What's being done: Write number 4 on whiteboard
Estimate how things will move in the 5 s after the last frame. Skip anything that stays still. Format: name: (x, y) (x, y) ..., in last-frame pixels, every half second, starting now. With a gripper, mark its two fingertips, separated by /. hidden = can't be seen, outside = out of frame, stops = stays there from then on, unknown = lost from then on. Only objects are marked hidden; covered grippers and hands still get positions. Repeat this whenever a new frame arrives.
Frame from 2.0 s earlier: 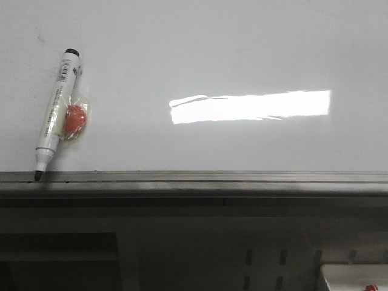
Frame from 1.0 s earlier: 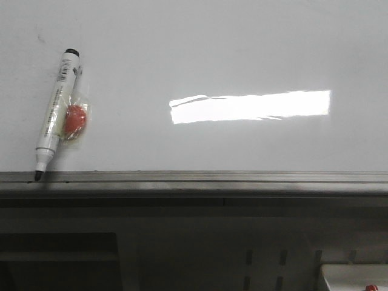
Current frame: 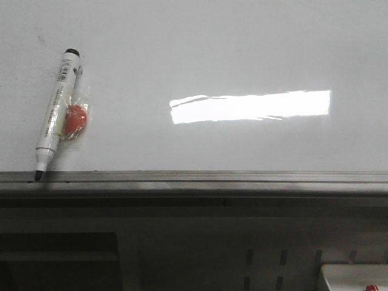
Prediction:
white marker with taped red magnet: (58, 113) (58, 113) (58, 113) (58, 113) (58, 113) (59, 112) (68, 102) (92, 61) (102, 46) (105, 45) (118, 45)
left gripper: outside outside outside outside outside (67, 109)/(52, 100) (65, 143)/(49, 131) (73, 116)/(60, 93) (84, 102)/(71, 73) (88, 105)/(74, 73) (67, 97)/(54, 72)
right gripper: outside outside outside outside outside outside outside (371, 29)/(382, 57) (206, 9)/(262, 25) (125, 8)/(181, 17) (126, 14)/(156, 17)

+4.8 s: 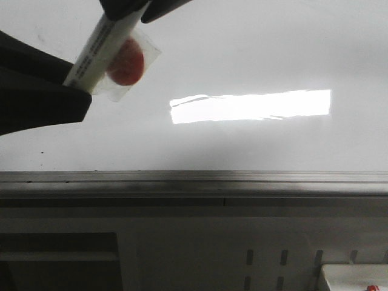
white marker with taped red magnet: (104, 47) (139, 42) (144, 10) (134, 43) (175, 58) (176, 64) (164, 70) (151, 76) (108, 65) (58, 49) (38, 57)
left gripper: (88, 108)/(74, 74) (36, 81)/(25, 69) outside outside outside outside outside outside outside (57, 92)/(40, 61) (39, 101)/(23, 79)
right gripper: (112, 15)/(144, 19) (147, 13)/(175, 14) outside (131, 32)/(156, 33) (178, 34)/(202, 36) (178, 40)/(203, 42) (163, 47)/(189, 49) (148, 54)/(175, 56) (105, 38)/(136, 39) (54, 15)/(90, 16) outside

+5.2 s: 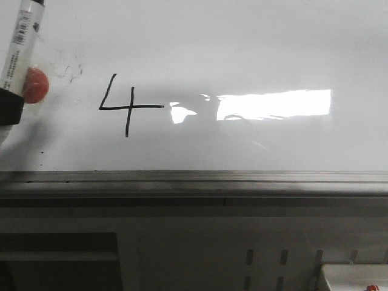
white marker with taped red magnet: (19, 65) (35, 85) (34, 86) (34, 86) (34, 86) (33, 86) stops
left gripper: (22, 110)/(6, 97) (46, 107)/(22, 39) (54, 104)/(28, 38) outside outside outside outside outside outside outside outside

